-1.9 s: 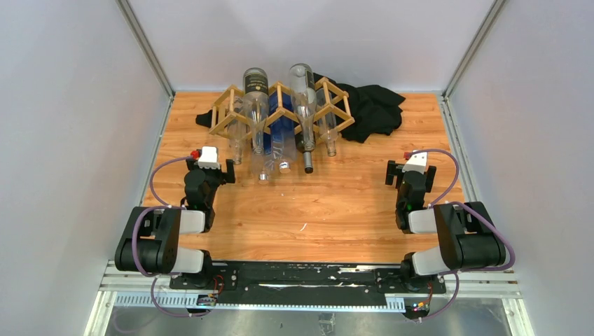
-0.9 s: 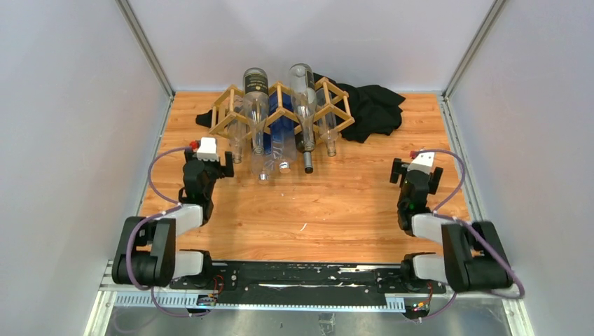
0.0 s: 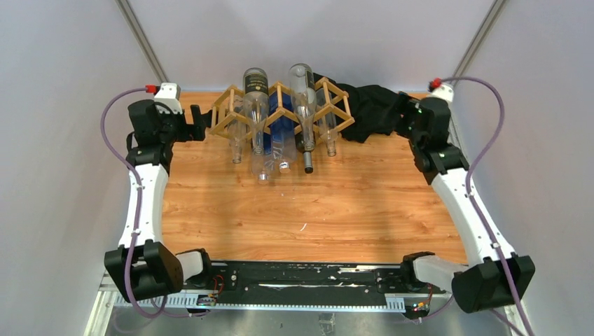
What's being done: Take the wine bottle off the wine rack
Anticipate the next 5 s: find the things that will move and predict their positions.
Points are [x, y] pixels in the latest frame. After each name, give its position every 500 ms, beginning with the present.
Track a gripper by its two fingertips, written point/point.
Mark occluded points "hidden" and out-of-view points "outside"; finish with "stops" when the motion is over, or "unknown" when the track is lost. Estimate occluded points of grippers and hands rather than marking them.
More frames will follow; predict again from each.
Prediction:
clear bottle with black label: [256, 104] [256, 104] [256, 104] [256, 103] [255, 101] [257, 103] [261, 107] [262, 115] [262, 124] [260, 139] [252, 167]
robot's left gripper: [177, 122]/[205, 123] [179, 127]/[206, 128] [181, 133]/[208, 135] [186, 134]/[212, 138] [190, 136]/[215, 140] [195, 132]/[219, 141] [199, 123]/[221, 139] [208, 116]/[227, 140] [229, 111]/[241, 144] [237, 133]/[238, 164] [240, 146]/[239, 176]
robot's right gripper: [384, 112]/[411, 122] [286, 116]/[316, 112] [248, 135]/[275, 127] [249, 144]/[271, 137] [251, 139]/[265, 136] [259, 139]/[269, 138] [267, 139]/[276, 139] [271, 139]/[280, 140] [276, 141]/[284, 142] [277, 172]/[285, 171] [275, 198]/[282, 194]

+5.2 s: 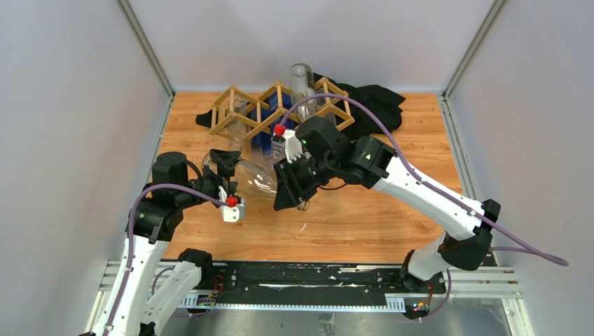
clear bottle with black label: [249, 178] [249, 182] [249, 176] [248, 165] [246, 153] [240, 150] [252, 161] [278, 174] [315, 169] [351, 149] [369, 137]
robot's left gripper: [240, 153]/[240, 182] [240, 158]/[240, 185] [239, 149]/[245, 171] [232, 142]/[243, 165] [225, 137]/[245, 161] [237, 150]/[255, 177] [244, 160]/[258, 188] [241, 152]/[257, 182] [239, 140]/[258, 165] [225, 126]/[248, 146] [225, 126]/[248, 146]
robot's right gripper: [275, 208]/[282, 202] [276, 214]/[283, 207] [275, 209]/[286, 193] [276, 183]/[295, 157] [284, 159]/[304, 129] [247, 155]/[266, 125] [233, 144]/[240, 132] [253, 151]/[262, 141] [329, 149]/[341, 142] [367, 125]/[379, 123] [366, 114]/[377, 114]

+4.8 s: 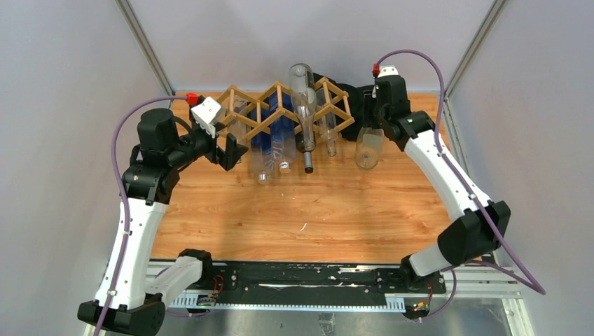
tall clear glass bottle: [303, 102] [303, 102] [303, 102] [303, 102] [303, 102] [303, 102] [303, 102] [305, 104] [301, 103] [276, 140] [263, 170]
robot's left gripper: [225, 126]/[248, 146] [226, 126]/[249, 147] [227, 126]/[249, 148] [228, 127]/[250, 149] [229, 128]/[250, 149] [228, 128]/[249, 151] [230, 131]/[250, 155] [231, 132]/[250, 157] [230, 138]/[246, 167] [231, 134]/[242, 164] [240, 144]/[242, 170]
robot's right gripper: [367, 116]/[379, 115] [365, 113]/[376, 113] [364, 107]/[376, 107] [360, 92]/[388, 93] [310, 94]/[340, 90] [293, 131]/[319, 126] [295, 131]/[313, 129] [300, 130]/[312, 129] [301, 137]/[312, 137] [287, 170]/[296, 167] [276, 200]/[285, 194]

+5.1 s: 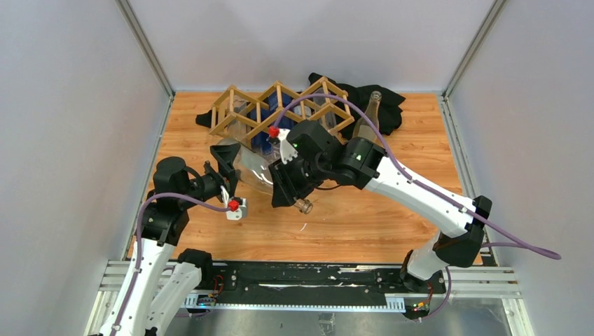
tall clear glass bottle: [262, 175] [260, 180] [261, 169] [255, 160] [250, 151] [245, 143] [280, 160] [322, 175] [357, 163] [391, 150] [402, 142]
robot's left gripper: [241, 145]/[242, 171] [239, 147]/[240, 171] [235, 140]/[244, 165] [231, 137]/[249, 163] [237, 141]/[256, 167] [243, 153]/[259, 179] [243, 154]/[259, 182] [242, 144]/[257, 171] [239, 141]/[255, 167] stops
robot's right gripper: [273, 204]/[283, 197] [272, 212]/[281, 203] [268, 195]/[287, 172] [281, 162]/[304, 137] [245, 150]/[268, 123] [228, 138]/[246, 118] [236, 133]/[247, 122] [309, 159]/[321, 152] [372, 140]/[387, 138] [399, 122]/[413, 125] [406, 117]/[419, 120]

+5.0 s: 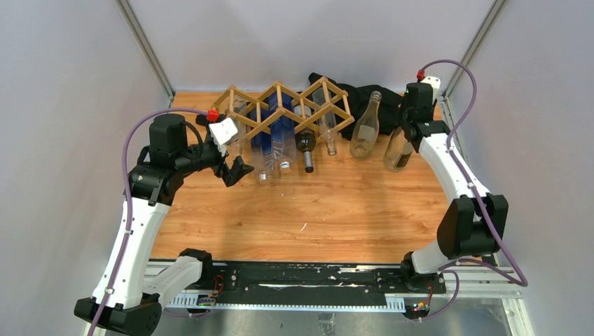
tall clear glass bottle: [402, 141] [398, 131] stops
small clear glass bottle: [239, 129] [239, 129] [239, 129] [239, 129] [239, 129] [239, 129] [239, 129] [239, 134] [240, 140] [241, 147] [249, 159]
slim clear glass bottle: [326, 121] [326, 121] [326, 121] [326, 121] [326, 121] [326, 121] [326, 121] [325, 118] [323, 114] stops
robot's left gripper: [239, 140]/[255, 167] [238, 139]/[254, 167] [234, 137]/[251, 161] [207, 127]/[229, 144] [180, 128]/[204, 141] [179, 139]/[201, 152] [183, 141]/[204, 156] [185, 142]/[205, 158] [195, 145]/[212, 163] [201, 144]/[217, 165] [223, 142]/[231, 171]
robot's right gripper: [406, 117]/[418, 120] [402, 107]/[414, 110] [403, 90]/[430, 99] [358, 95]/[390, 100] [240, 134]/[268, 126] [224, 156]/[248, 149] [225, 153]/[247, 149] [235, 148]/[243, 147] [237, 159]/[246, 158] [247, 172]/[256, 170] [261, 176]/[270, 174]

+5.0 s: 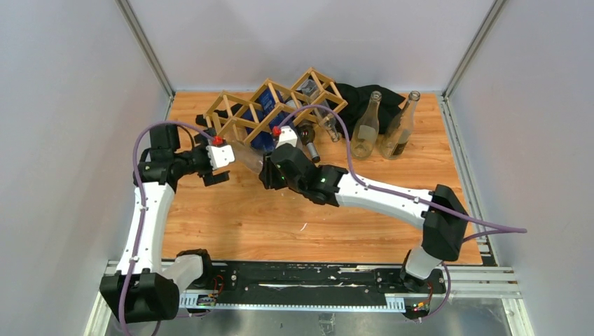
small clear glass bottle: [249, 158] [248, 170] [247, 182] [249, 177] [250, 172] [246, 173] [265, 169] [321, 162] [363, 156] [360, 152] [357, 148]
robot's left gripper: [221, 141]/[230, 170] [233, 155]/[235, 185] [239, 167]/[238, 189] [241, 173]/[241, 192] [252, 174]/[255, 194] [257, 185]/[258, 205] [254, 176]/[258, 206] [240, 154]/[253, 180] [224, 135]/[241, 155] [225, 120]/[241, 138] [207, 118]/[221, 131]
robot's right gripper: [260, 176]/[269, 173] [260, 186]/[268, 182] [256, 196]/[263, 191] [260, 194]/[282, 177] [254, 193]/[273, 171] [235, 190]/[248, 170] [255, 176]/[267, 162] [325, 155]/[345, 148] [355, 151]/[375, 149] [352, 147]/[371, 147] [350, 143]/[369, 143]

